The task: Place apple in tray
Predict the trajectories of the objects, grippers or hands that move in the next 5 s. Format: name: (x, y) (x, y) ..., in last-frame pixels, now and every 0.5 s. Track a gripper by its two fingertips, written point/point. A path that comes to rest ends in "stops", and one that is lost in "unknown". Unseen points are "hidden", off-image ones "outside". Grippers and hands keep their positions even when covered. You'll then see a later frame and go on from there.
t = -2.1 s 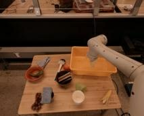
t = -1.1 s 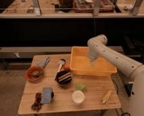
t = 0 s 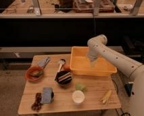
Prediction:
robot's right gripper: (91, 67)/(86, 57) (87, 59)/(83, 50) (77, 51)/(74, 42) (77, 51)/(74, 42) (74, 56)/(70, 47) (68, 62)/(64, 53) (66, 65)/(62, 57) (65, 67)/(60, 58) (64, 68)/(59, 59) (64, 67)/(59, 60) (65, 68)/(60, 60)

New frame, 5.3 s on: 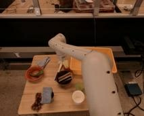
robot's right gripper: (66, 68)/(62, 60) (66, 68)/(62, 61) (67, 69)/(62, 62) (67, 69)/(63, 62) (68, 70)/(64, 62) (69, 71)/(64, 63) (69, 71)/(64, 64) (69, 71)/(65, 64) (69, 71)/(65, 63) (69, 72)/(65, 65) (67, 70)/(66, 67)

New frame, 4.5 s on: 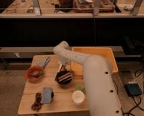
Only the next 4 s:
red apple: (65, 68) (65, 68) (65, 66) (66, 56) (69, 46) (75, 48) (83, 55) (86, 57) (85, 57)
robot's right gripper: (69, 72)/(65, 65) (67, 70)/(66, 67) (65, 66)/(65, 65) (64, 56)/(64, 55) (67, 45)/(67, 44) (76, 46)/(75, 45) (82, 55)/(82, 54) (86, 60)/(84, 53) (85, 63)/(83, 51)

